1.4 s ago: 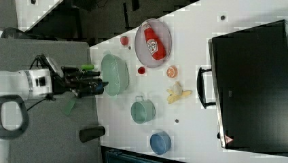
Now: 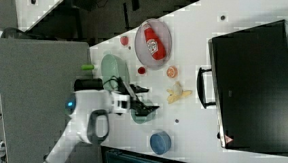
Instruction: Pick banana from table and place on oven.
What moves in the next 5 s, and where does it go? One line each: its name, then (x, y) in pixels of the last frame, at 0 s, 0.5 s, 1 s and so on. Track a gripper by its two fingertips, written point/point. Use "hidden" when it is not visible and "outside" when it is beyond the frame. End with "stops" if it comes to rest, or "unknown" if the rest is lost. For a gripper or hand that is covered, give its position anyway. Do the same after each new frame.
peeled plush banana: (178, 93) (178, 92) (178, 91) (178, 89) (145, 86) (119, 83) (131, 81) (202, 91) (253, 98) (252, 95) (252, 95)
black robot gripper: (149, 90)/(159, 107) (157, 90)/(165, 103) (164, 90)/(171, 99) (172, 90)/(178, 96) (139, 88)/(146, 93) (113, 85)/(122, 92) (125, 83)/(134, 91) (195, 95)/(202, 102) (239, 102)/(247, 108) (221, 99)/(230, 101) (171, 80)/(185, 88)

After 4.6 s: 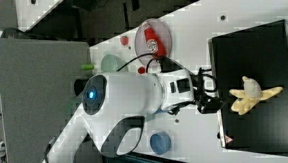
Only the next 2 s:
black robot gripper: (219, 99)/(228, 100) (164, 77)/(179, 86) (115, 73)/(130, 87) (86, 85)/(99, 102) (79, 85)/(92, 104)

